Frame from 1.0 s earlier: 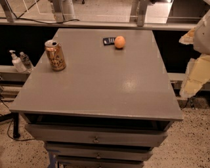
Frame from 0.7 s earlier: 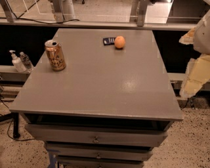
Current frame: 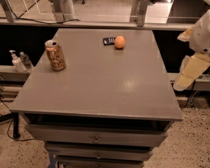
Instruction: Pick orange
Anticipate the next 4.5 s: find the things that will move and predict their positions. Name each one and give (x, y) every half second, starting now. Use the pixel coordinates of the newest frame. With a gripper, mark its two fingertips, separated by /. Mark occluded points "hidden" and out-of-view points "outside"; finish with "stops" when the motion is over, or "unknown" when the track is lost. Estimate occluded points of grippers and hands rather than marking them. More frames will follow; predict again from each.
robot gripper: (177, 88)/(179, 38) (163, 77)/(168, 34) (148, 66)/(156, 30) (142, 60)/(152, 29) (141, 60)/(153, 29) (129, 56)/(143, 30) (117, 54)/(134, 31) (112, 50)/(127, 32) (111, 47)/(118, 37) (111, 45)/(116, 37)

